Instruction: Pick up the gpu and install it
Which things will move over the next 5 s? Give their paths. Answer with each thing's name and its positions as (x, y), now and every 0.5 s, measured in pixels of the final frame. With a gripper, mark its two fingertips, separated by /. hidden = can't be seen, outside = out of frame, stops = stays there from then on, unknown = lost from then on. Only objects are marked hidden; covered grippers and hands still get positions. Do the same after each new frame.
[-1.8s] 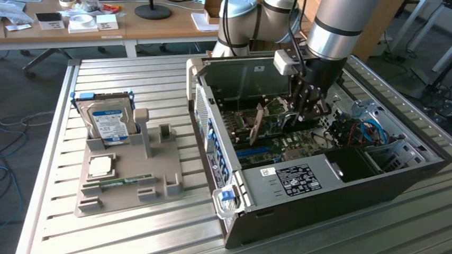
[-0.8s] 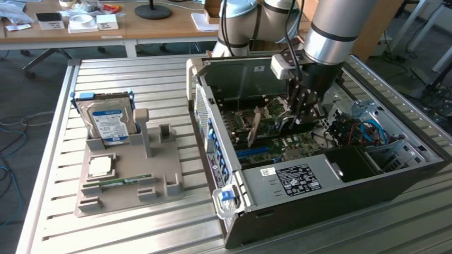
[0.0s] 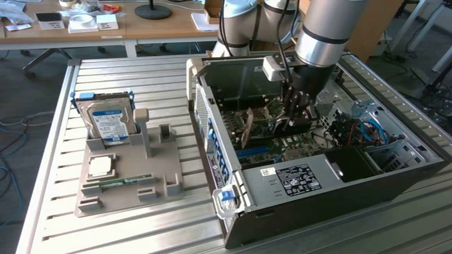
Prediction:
graphics card with metal bracket: (273, 128) (272, 129) (270, 130) (268, 131) (266, 131) stops
gripper: (286, 122)/(289, 128) (283, 124)/(286, 130) (283, 125)/(286, 130) (279, 126)/(282, 131) (277, 127)/(280, 133) stops

